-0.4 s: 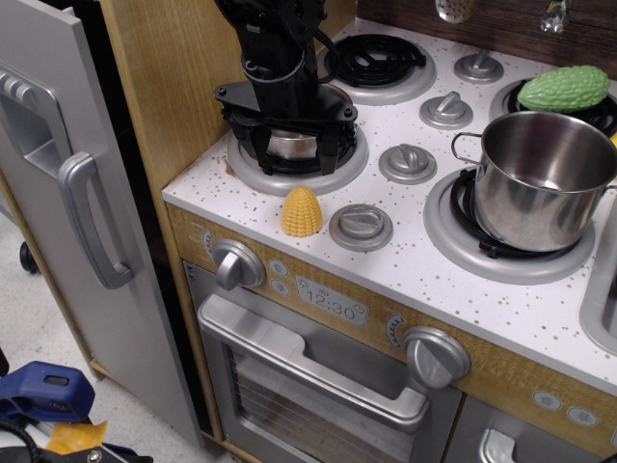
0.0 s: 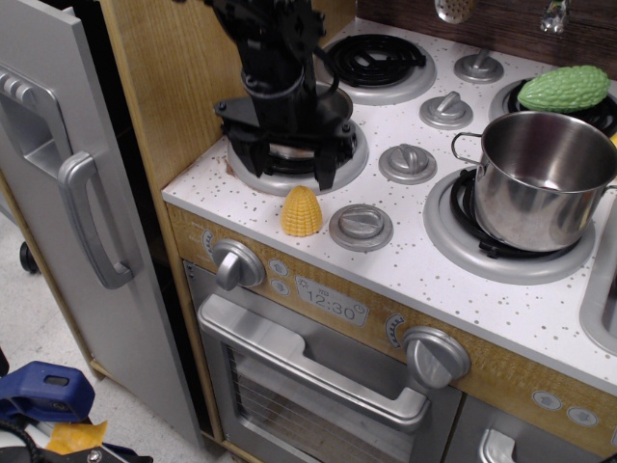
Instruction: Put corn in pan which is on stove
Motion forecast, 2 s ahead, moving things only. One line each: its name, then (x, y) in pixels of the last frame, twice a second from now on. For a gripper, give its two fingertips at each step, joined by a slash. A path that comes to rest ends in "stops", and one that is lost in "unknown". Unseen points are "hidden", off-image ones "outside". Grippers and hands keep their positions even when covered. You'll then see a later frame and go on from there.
yellow toy corn: (302, 212) (301, 212) (300, 212) (288, 199) (276, 163)
black robot gripper: (257, 176)/(325, 190) (264, 197)/(328, 208) (265, 222)/(323, 231) (266, 211)/(310, 217) (253, 174)/(298, 182)

